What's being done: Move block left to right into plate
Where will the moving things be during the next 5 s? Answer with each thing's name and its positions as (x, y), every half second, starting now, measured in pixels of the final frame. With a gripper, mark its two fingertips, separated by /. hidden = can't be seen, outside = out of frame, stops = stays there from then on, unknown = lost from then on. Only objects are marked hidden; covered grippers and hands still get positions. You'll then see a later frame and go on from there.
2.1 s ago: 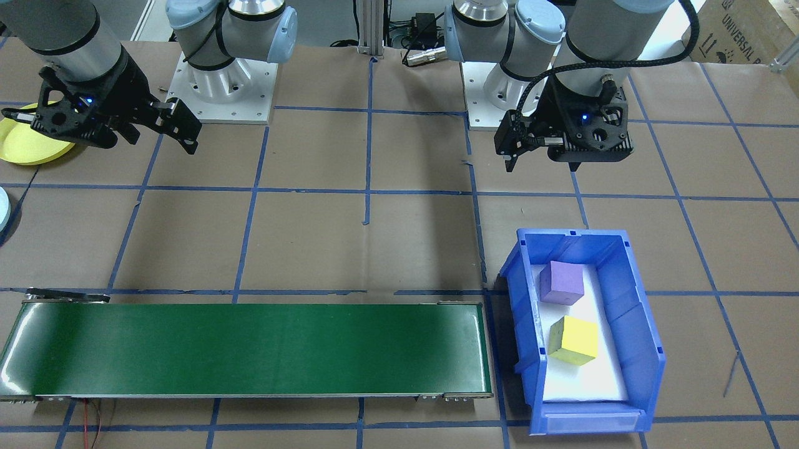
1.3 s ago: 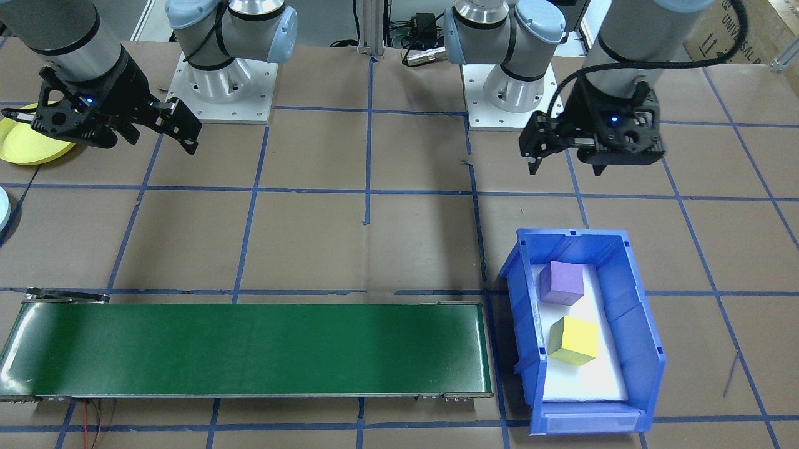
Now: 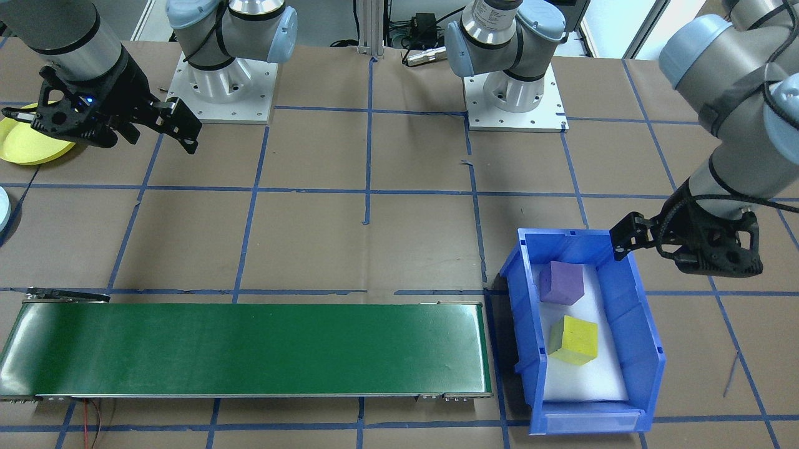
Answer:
purple block: (562, 282) (562, 282) (562, 282) (562, 282) (562, 282) (562, 282) (562, 282) (563, 282) (565, 283) (579, 279) (594, 274)
robot's left gripper: (676, 259)/(619, 255) (652, 270)/(599, 269) (623, 266)/(572, 266) (607, 263)/(559, 263) (602, 277)/(555, 276) (597, 288)/(551, 287) (595, 288)/(550, 287) (588, 287)/(554, 286) (576, 286)/(560, 285) (602, 285)/(584, 285) (612, 270)/(591, 269)

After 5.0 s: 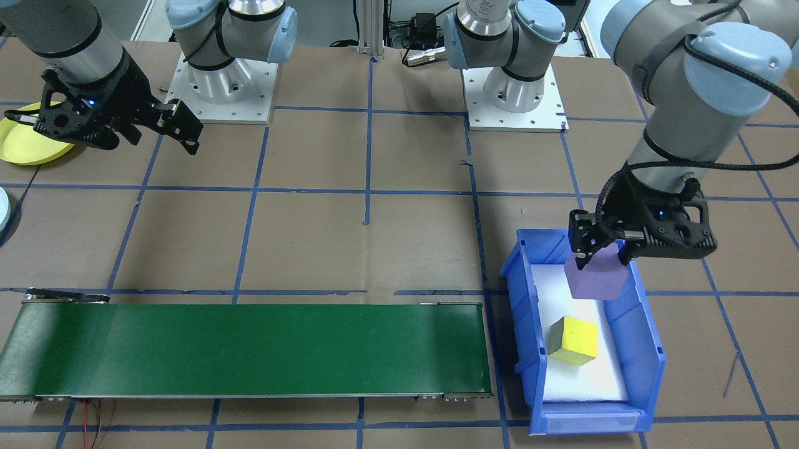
purple block: (595, 273) (532, 298) (494, 318) (463, 333) (444, 336) (425, 338) (406, 339) (387, 339) (367, 340) (348, 340) (329, 340)
robot's left gripper: (608, 269)/(587, 268) (543, 287)/(524, 287) (498, 316)/(479, 316) (496, 323)/(448, 327) (528, 325)/(475, 329) (608, 327)/(550, 331) (640, 333)/(584, 334) (625, 326)/(573, 325) (614, 325)/(564, 323) (610, 332)/(560, 326) (598, 338)/(557, 331)
robot's right gripper: (194, 149)/(140, 140) (194, 149)/(140, 140) (194, 149)/(140, 140) (194, 149)/(141, 140) (193, 150)/(140, 140) (187, 158)/(133, 149) (169, 181)/(115, 172) (156, 232)/(111, 224) (129, 283)/(90, 276) (137, 300)/(97, 295) (137, 312)/(98, 307)

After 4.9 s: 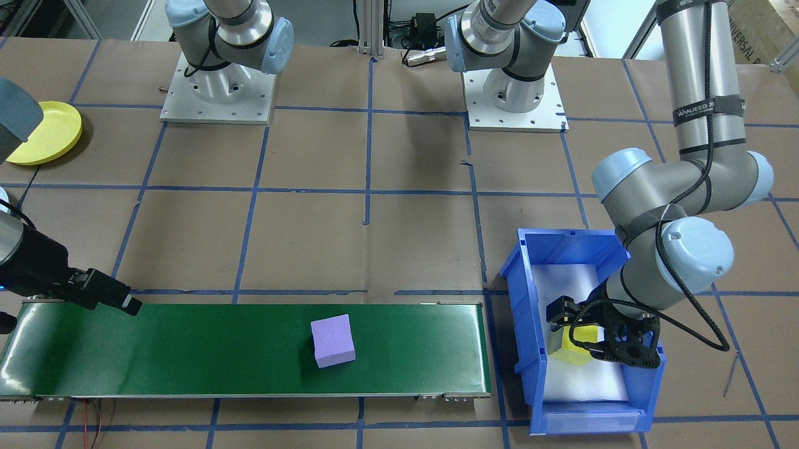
purple block: (332, 340) (314, 340) (296, 340) (277, 340) (259, 340) (240, 340) (221, 340) (202, 340) (182, 340) (165, 341) (155, 344)
yellow block: (573, 339) (579, 342) (568, 345) (521, 349) (474, 353) (442, 355) (423, 356) (403, 357) (383, 357) (363, 357) (342, 357)
robot's left gripper: (602, 337)/(556, 329) (585, 342)/(562, 337) (609, 339)/(582, 333) (565, 316)/(535, 308) (496, 335)/(447, 321) (484, 340)/(429, 329) (521, 272)/(462, 264) (583, 194)/(523, 191) (600, 161)/(541, 159) (602, 160)/(542, 159) (612, 168)/(550, 167)
robot's right gripper: (138, 309)/(99, 304) (135, 317)/(95, 312) (137, 316)/(97, 311) (135, 315)/(95, 310) (139, 315)/(100, 309) (138, 319)/(99, 314) (139, 322)/(100, 318) (134, 329)/(93, 329) (144, 333)/(102, 337) (178, 328)/(135, 334) (186, 323)/(145, 328)

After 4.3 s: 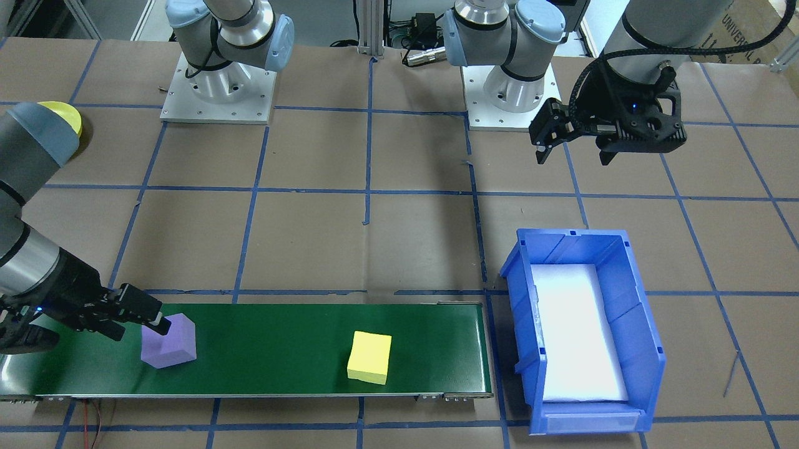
purple block: (169, 340) (158, 343) (148, 346) (131, 349) (108, 352) (85, 354) (62, 354) (40, 354) hidden hidden hidden
yellow block: (370, 357) (349, 357) (328, 357) (307, 357) (287, 357) (267, 357) (245, 357) (222, 357) (201, 357) (179, 357) (158, 357)
robot's left gripper: (601, 160)/(542, 160) (609, 165)/(547, 164) (610, 170)/(547, 169) (608, 170)/(545, 169) stops
robot's right gripper: (167, 330)/(125, 335) (185, 325)/(142, 331) (176, 326)/(161, 327) (141, 327)/(132, 328) (72, 287)/(35, 282) (56, 331)/(28, 319) (74, 359)/(53, 343) (64, 361)/(55, 356) outside outside outside

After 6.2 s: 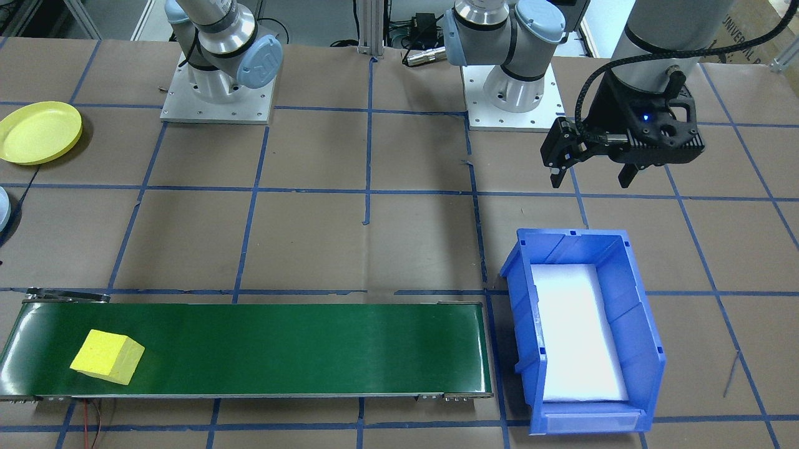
yellow block: (107, 357) (86, 357) (64, 357) (43, 358) hidden hidden hidden (0, 126) (9, 132) (18, 138) (23, 141)
robot's right gripper: outside (22, 313)/outside (62, 335)/(24, 323) (64, 351)/(28, 339) (45, 351)/(37, 348) outside outside (13, 119)/outside (34, 125)/(7, 110) (37, 139)/(9, 121) (56, 136)/(14, 113)

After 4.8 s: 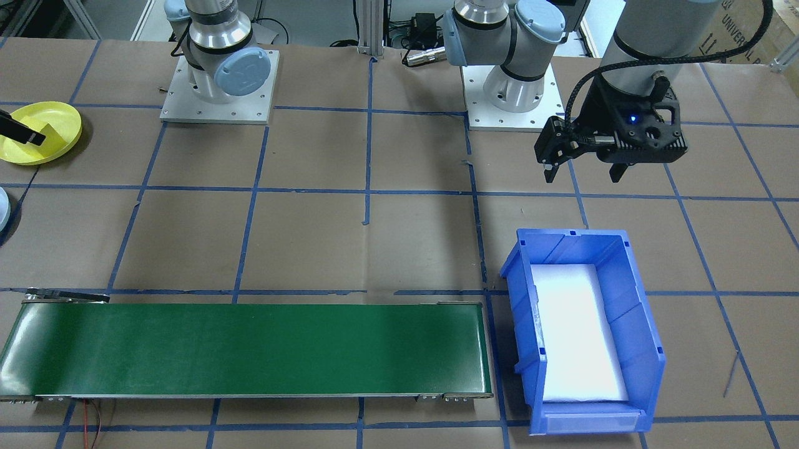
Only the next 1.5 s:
robot's right gripper: (42, 141)/(8, 120) (90, 133)/(39, 112) (171, 156)/(113, 142) (186, 162)/(126, 150)

